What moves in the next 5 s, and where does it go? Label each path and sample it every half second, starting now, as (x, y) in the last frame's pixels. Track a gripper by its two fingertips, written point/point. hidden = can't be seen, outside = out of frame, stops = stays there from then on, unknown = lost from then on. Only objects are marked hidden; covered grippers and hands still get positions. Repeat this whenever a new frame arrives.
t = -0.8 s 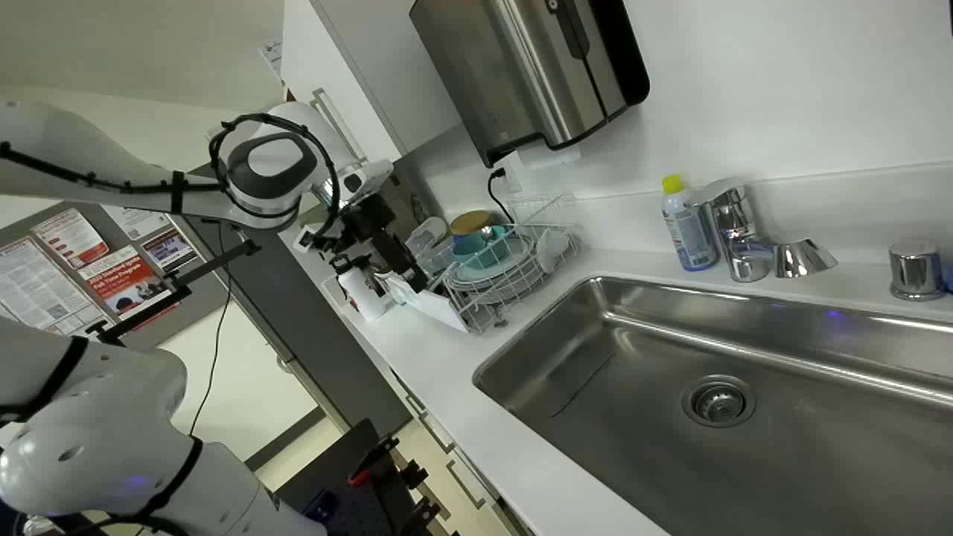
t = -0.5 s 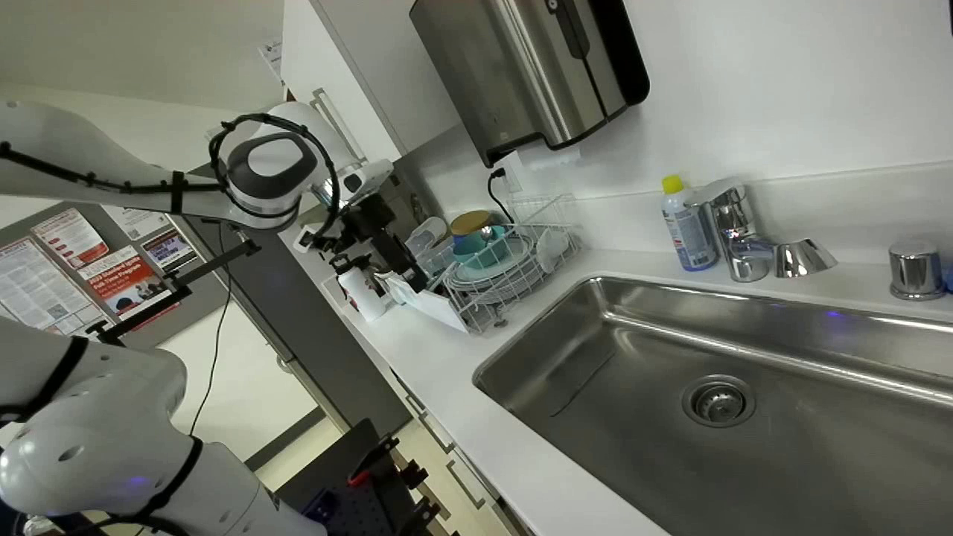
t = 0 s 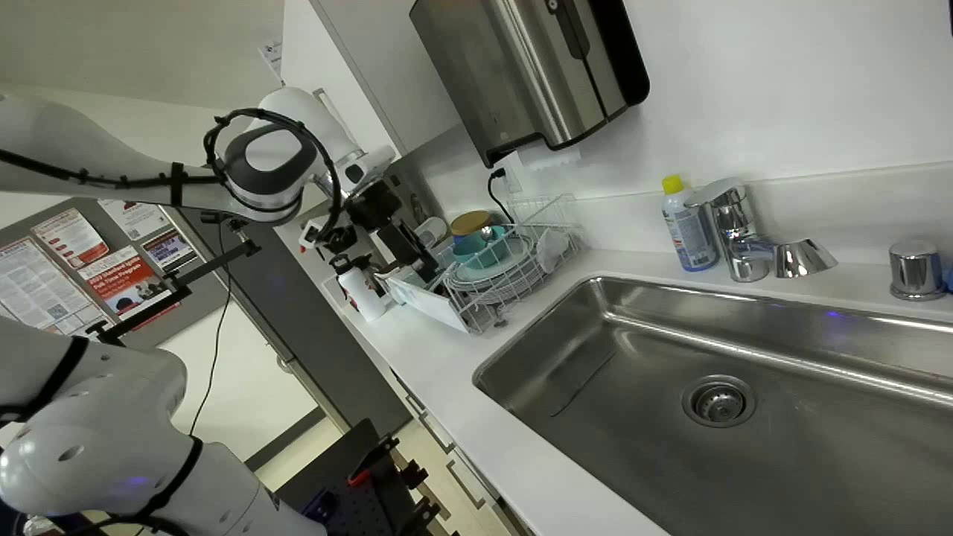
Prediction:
gripper: (433, 277)/(434, 269) (474, 252)/(476, 227) (514, 265)/(524, 221) (520, 256)/(532, 207) (555, 234)/(574, 179) (615, 241)/(648, 188) (627, 246)/(663, 197) (644, 273)/(674, 221) (665, 262)/(683, 206) (658, 275)/(668, 220) (668, 266)/(671, 211)

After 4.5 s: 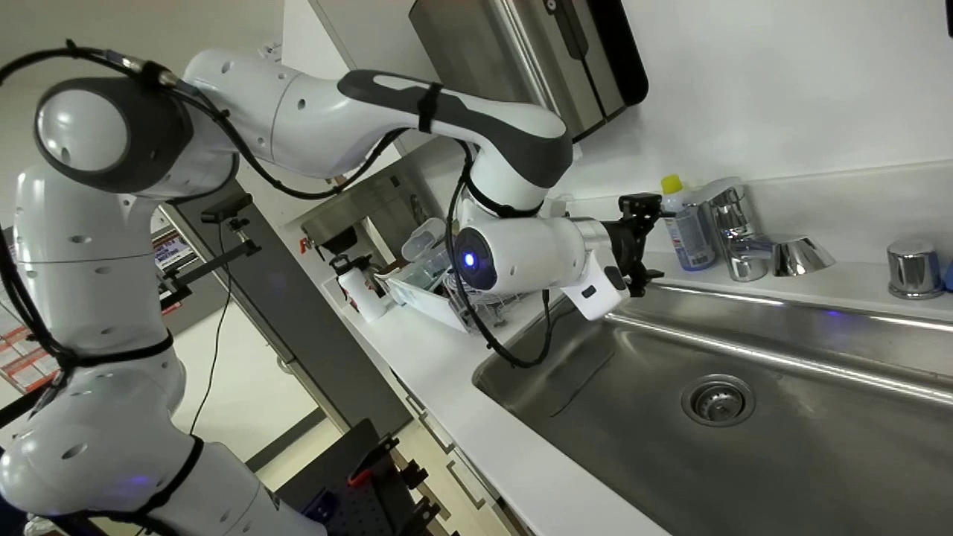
gripper: (658, 275)/(667, 220) (670, 264)/(672, 209) (686, 237)/(676, 182) (700, 232)/(688, 178) (706, 226)/(695, 177) (708, 206)/(703, 186) (706, 196)/(705, 191) (703, 191)/(703, 186) (703, 186)/(703, 180) (704, 181)/(705, 175) (706, 178)/(706, 173)

